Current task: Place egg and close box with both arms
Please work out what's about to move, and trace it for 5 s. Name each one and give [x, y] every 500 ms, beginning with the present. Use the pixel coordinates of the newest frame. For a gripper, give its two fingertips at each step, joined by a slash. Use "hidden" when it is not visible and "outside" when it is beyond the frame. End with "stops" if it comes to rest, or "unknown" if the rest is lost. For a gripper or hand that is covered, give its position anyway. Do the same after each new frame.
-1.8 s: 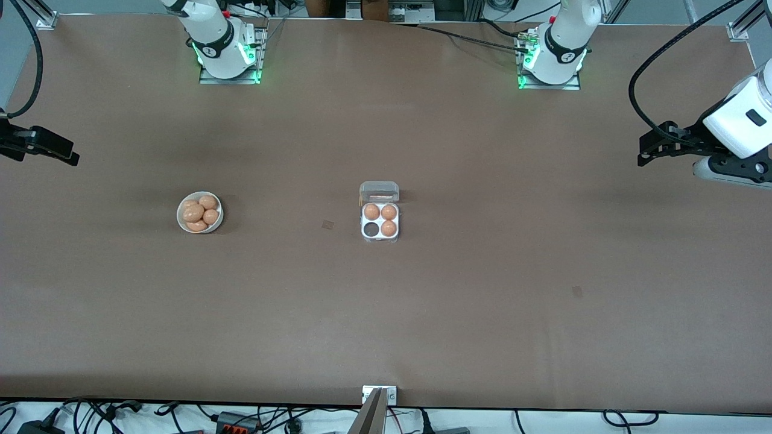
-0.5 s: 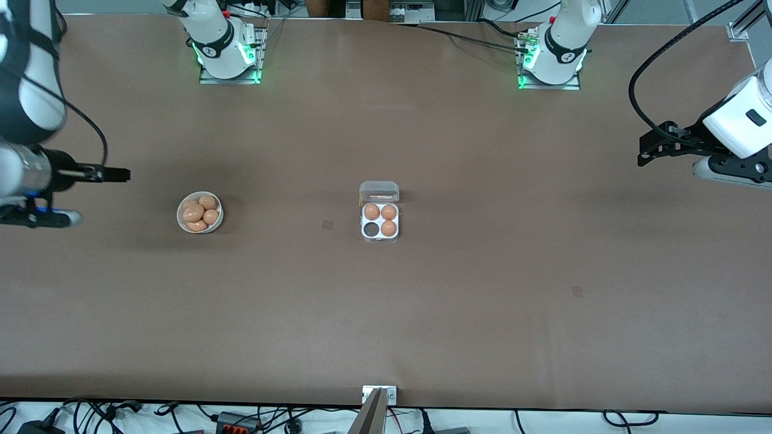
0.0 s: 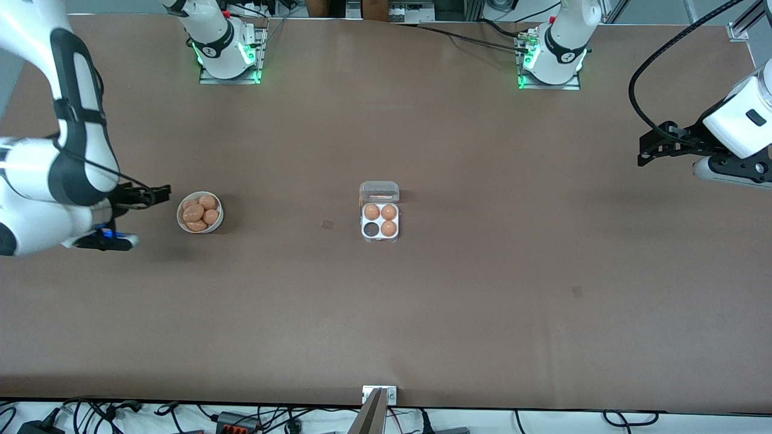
brown egg: [193, 212] [193, 212] [193, 212] [193, 212] [192, 212] [191, 210] [189, 210] [187, 219] [207, 228] [258, 233] [299, 230]
robot's right gripper: [133, 186]/[167, 189] [157, 198]/[189, 200] [168, 209]/[199, 211] [169, 211]/[200, 213] [171, 214]/[202, 216] [178, 214]/[200, 216] [182, 215]/[198, 216] [179, 224]/[196, 224] [190, 236]/[208, 231] [260, 243]/[276, 230] [295, 240]/[308, 224]

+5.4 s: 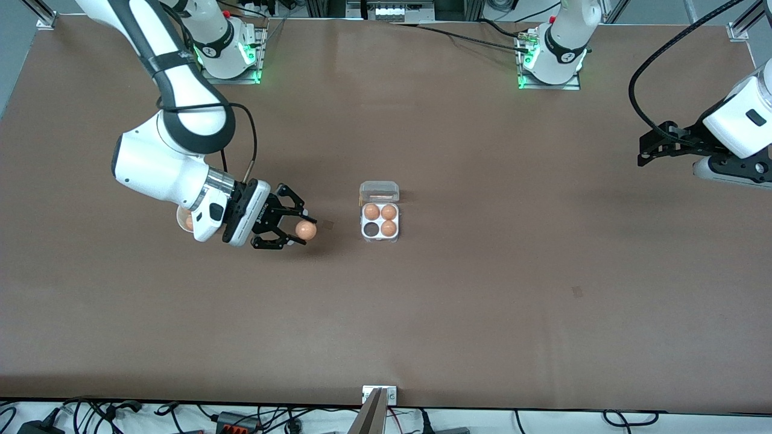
brown egg: [306, 229] [328, 232] [347, 232] [361, 226] [367, 224] stops
robot's left gripper: [641, 162]/[692, 170] [641, 162]/[692, 170] [641, 162]/[692, 170] [641, 162]/[692, 170] [641, 162]/[692, 170] [641, 162]/[692, 170] [641, 162]/[692, 170] [641, 162]/[692, 170] [638, 157]/[688, 165] [634, 153]/[684, 162] [629, 159]/[666, 166]
robot's right gripper: [304, 242]/[313, 223] [321, 248]/[329, 229] [354, 239]/[361, 221] [366, 233]/[371, 217] [366, 233]/[371, 217] [367, 237]/[373, 220] [362, 248]/[374, 217] [321, 264]/[338, 230] [263, 251]/[284, 216] [172, 228]/[203, 199] [83, 184]/[127, 178]

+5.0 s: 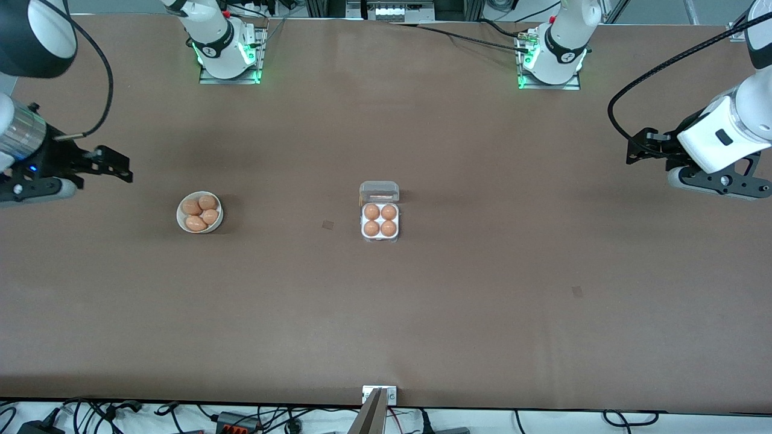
robot's left gripper: [629, 159]/[667, 166] [640, 161]/[643, 162] [584, 146]/[585, 146] [484, 148]/[484, 148] [424, 148]/[424, 148] [390, 154]/[390, 154] [374, 183]/[375, 183] [388, 189]/[388, 189] [444, 178]/[445, 178] [508, 165]/[531, 167] [588, 181]/[637, 190]
robot's right gripper: [84, 185]/[128, 179] [1, 160]/[54, 164] [20, 151]/[72, 154] [47, 158]/[95, 159] [52, 159]/[97, 160] [54, 160]/[100, 160] [54, 160]/[100, 160] [55, 160]/[101, 160] [55, 160]/[102, 160] [71, 157]/[116, 164] [69, 157]/[114, 164]

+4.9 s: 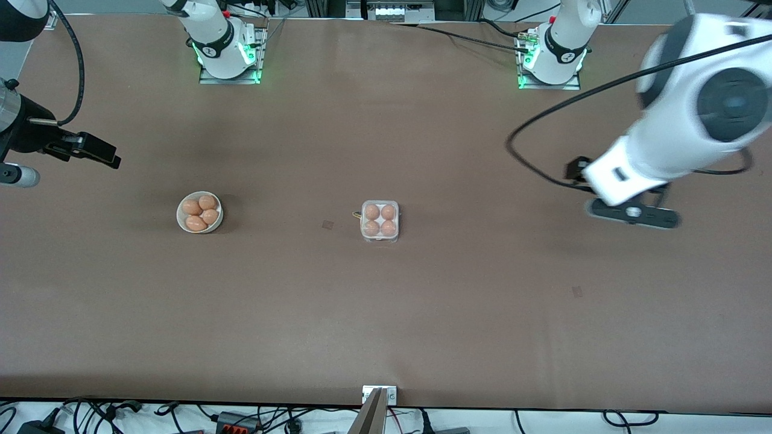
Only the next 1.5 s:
robot's left gripper: [576, 181]/[623, 189] [619, 159]/[670, 167] [622, 151]/[671, 155] [626, 157]/[673, 159]

